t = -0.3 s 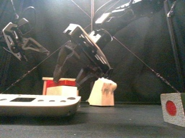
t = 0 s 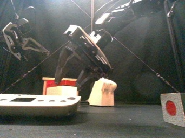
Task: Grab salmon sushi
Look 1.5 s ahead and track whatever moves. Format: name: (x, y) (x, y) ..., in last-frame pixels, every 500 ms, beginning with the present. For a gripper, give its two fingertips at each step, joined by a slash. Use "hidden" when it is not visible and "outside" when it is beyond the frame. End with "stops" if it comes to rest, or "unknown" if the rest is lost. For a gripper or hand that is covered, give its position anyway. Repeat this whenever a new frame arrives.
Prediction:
right gripper: (57, 84)/(78, 90) (58, 86)/(80, 90) (56, 88)/(80, 92) (54, 90)/(80, 95)

